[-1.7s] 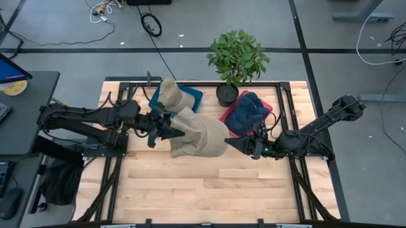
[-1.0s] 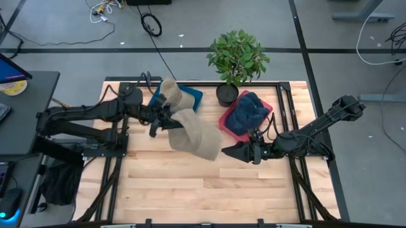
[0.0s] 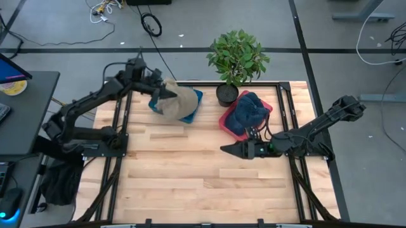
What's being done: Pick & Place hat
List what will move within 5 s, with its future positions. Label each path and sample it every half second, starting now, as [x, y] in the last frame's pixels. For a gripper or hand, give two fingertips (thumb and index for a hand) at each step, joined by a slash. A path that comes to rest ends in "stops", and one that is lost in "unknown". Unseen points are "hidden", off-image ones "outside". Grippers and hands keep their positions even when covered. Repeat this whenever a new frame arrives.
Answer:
robot's left gripper: [177, 95]/[177, 95] [178, 88]/[178, 88] [175, 80]/[175, 80] [174, 91]/[174, 91] [177, 96]/[177, 96] [177, 92]/[177, 93] [177, 84]/[179, 88] [170, 71]/[177, 78] [166, 68]/[173, 74] [177, 99]/[179, 105] [185, 146]/[185, 146]
robot's right gripper: [222, 149]/[220, 149] [221, 145]/[220, 145] [221, 142]/[220, 143] [220, 141]/[219, 141] [219, 140]/[219, 140] [219, 141]/[219, 141] [219, 141]/[219, 141] [219, 141]/[219, 141] [219, 141]/[219, 141] [219, 140]/[219, 138] [219, 145]/[219, 145]

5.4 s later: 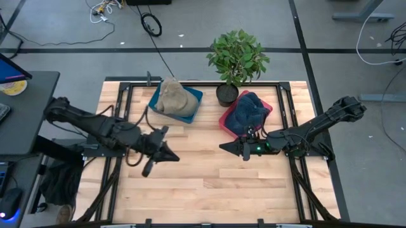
robot's left gripper: [179, 160]/[179, 160] [165, 158]/[165, 158] [155, 155]/[155, 155] [148, 139]/[148, 139] [148, 133]/[148, 133] [148, 131]/[148, 131] [151, 131]/[151, 131] [155, 128]/[155, 128] [158, 131]/[158, 131] stops
robot's right gripper: [219, 146]/[219, 146] [219, 147]/[219, 147] [220, 148]/[220, 148] [220, 148]/[220, 148] [220, 148]/[220, 148] [220, 148]/[220, 148] [220, 148]/[220, 148] [220, 148]/[220, 148] [220, 149]/[220, 149] [233, 138]/[232, 138] [254, 123]/[254, 123]

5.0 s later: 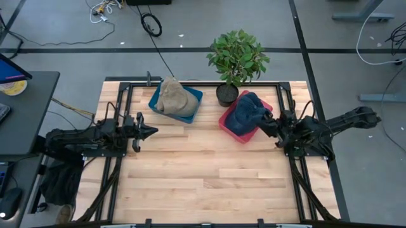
human hand: outside outside outside outside outside outside outside [0, 209]/[7, 198] [0, 199]/[9, 189] stops
robot's right gripper: [255, 123]/[255, 123] [267, 118]/[267, 118] [273, 112]/[273, 112] [265, 118]/[265, 118] [259, 122]/[259, 122] [254, 127]/[254, 127] stops

